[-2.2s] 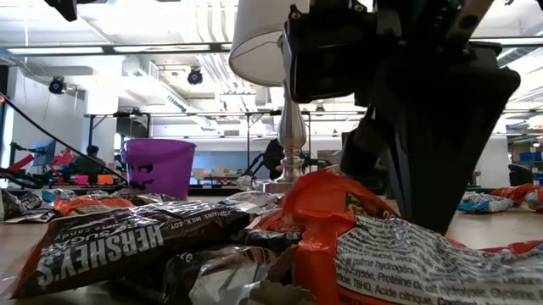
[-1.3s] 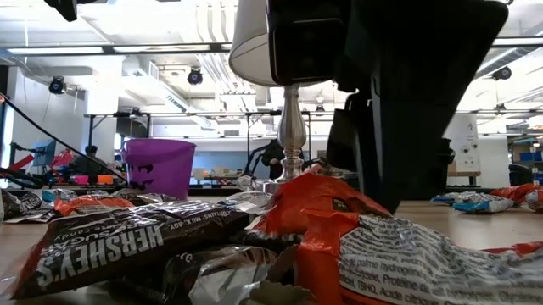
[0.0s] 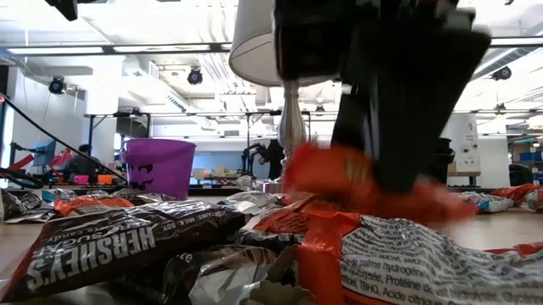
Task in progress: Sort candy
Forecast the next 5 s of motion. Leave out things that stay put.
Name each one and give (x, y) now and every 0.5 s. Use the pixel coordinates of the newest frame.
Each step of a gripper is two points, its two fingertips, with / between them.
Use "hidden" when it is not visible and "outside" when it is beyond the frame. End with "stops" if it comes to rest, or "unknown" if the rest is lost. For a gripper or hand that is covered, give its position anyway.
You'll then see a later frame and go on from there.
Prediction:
orange wrapped candy: (373, 186) (290, 42) (236, 1) hidden hidden hidden hidden (210, 8) (189, 37) (168, 67) (156, 85)
robot's left gripper: (70, 17)/(55, 5) outside outside outside outside outside outside outside (162, 45)/(162, 45) (153, 68)/(153, 68) (154, 79)/(154, 79)
robot's right gripper: (394, 206)/(394, 206) (301, 59)/(301, 60) outside outside outside outside outside outside/(224, 2) (253, 18)/(261, 36) (257, 22)/(266, 40) (267, 30)/(275, 46)

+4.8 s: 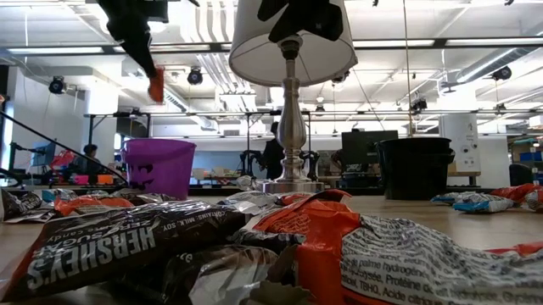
blue and white wrapped candy: (483, 203) (483, 203) (483, 203) (483, 203) (483, 203) (483, 203) (483, 203) (485, 204) (486, 201) (488, 151) (455, 110)
robot's right gripper: (263, 27)/(272, 44) (281, 41)/(288, 56) (304, 97)/(311, 107) (399, 174)/(420, 173) (444, 185)/(471, 183) (467, 193)/(495, 190) (474, 196)/(499, 195) (474, 214)/(503, 214) (487, 212)/(490, 211) (486, 160)/(488, 160) (451, 115)/(453, 115)

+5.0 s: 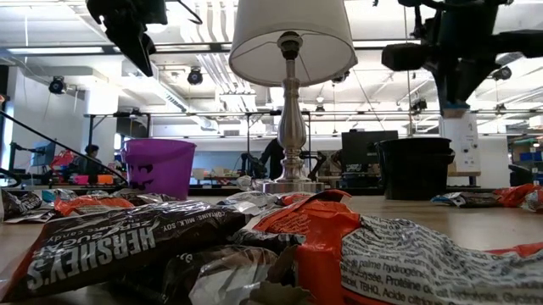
blue and white wrapped candy: (455, 110) (445, 102) (432, 105) (423, 111) hidden hidden hidden hidden hidden hidden hidden
robot's left gripper: (149, 75)/(146, 71) (151, 75)/(148, 71) (154, 74)/(152, 70) (154, 74)/(153, 70) (154, 74)/(153, 70) (152, 69)/(151, 58) (135, 97)/(140, 86) (135, 134)/(146, 124) (161, 152)/(175, 142) (156, 181)/(173, 176) (146, 196)/(164, 195)
robot's right gripper: (451, 115)/(453, 115) (446, 102)/(447, 102) (425, 112)/(426, 112) (412, 114)/(417, 113) (408, 114)/(420, 113) (399, 92)/(411, 92) (399, 92)/(411, 92) (398, 93)/(410, 94) (404, 95)/(414, 95) (406, 95)/(416, 95) (409, 90)/(418, 90)

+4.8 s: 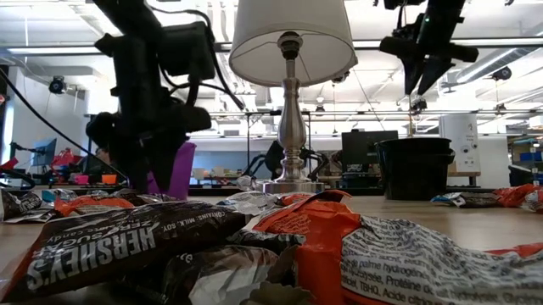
robot's left gripper: (147, 193)/(165, 191) (152, 202)/(170, 200) (155, 203)/(163, 202) (172, 182)/(172, 182) (151, 86)/(151, 86) outside outside outside (23, 2)/outside (56, 12)/(46, 1) (50, 54)/(40, 49)
robot's right gripper: (407, 93)/(417, 94) (410, 85)/(420, 86) (411, 85)/(421, 86) (411, 85)/(421, 86) (411, 85)/(421, 86) (411, 85)/(421, 86) (411, 85)/(421, 86) (410, 85)/(421, 87) (408, 78)/(417, 83) (400, 69)/(407, 78) (339, 63)/(343, 79)

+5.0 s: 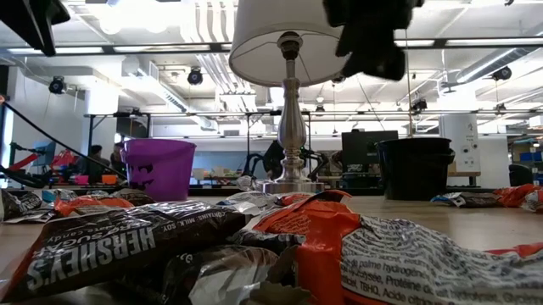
orange wrapped candy: (300, 218) (300, 218) (300, 218) (300, 218) (301, 218) (302, 220) (302, 220) (261, 162) (226, 111) (212, 89) (199, 66)
robot's left gripper: (50, 54)/(40, 49) (55, 52)/(45, 46) (55, 51)/(45, 45) (56, 49)/(46, 43) (56, 49)/(46, 42) (56, 48)/(46, 42) (57, 48)/(47, 42) (71, 46)/(63, 41) (95, 36)/(91, 31) (128, 32)/(127, 28) (141, 8)/outside
robot's right gripper: (339, 63)/(343, 79) (328, 87)/(328, 111) (284, 113)/(282, 133) (303, 163)/(293, 174) (315, 206)/(304, 210) (331, 216)/(317, 220) (333, 243)/(329, 243) (314, 183)/(314, 183) (207, 74)/(208, 75) (209, 70)/(209, 70) (212, 69)/(212, 69)

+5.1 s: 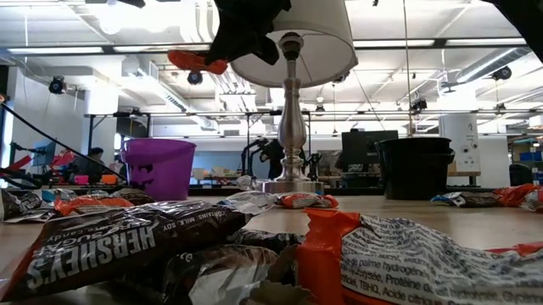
orange wrapped candy: (197, 62) (192, 46) (190, 49) (184, 63) (173, 51) (166, 39) (163, 28) (160, 16) (156, 13) (151, 21) (144, 47)
robot's left gripper: (144, 5)/outside (151, 20)/(148, 7) (154, 22)/(150, 12) (153, 23)/(149, 12) (150, 21)/(143, 9) (137, 15)/outside (146, 11)/outside (156, 15)/(142, 5) (150, 16)/(149, 16) (142, 21)/(142, 21) (129, 49)/(129, 49)
robot's right gripper: (212, 66)/(213, 66) (206, 50)/(206, 50) (205, 53)/(206, 53) (200, 71)/(200, 72) (189, 60)/(189, 61) (176, 31)/(177, 32) (176, 25)/(177, 26) (172, 19)/(172, 20) (170, 17)/(170, 17) (164, 7)/(171, 18) outside/(173, 14)

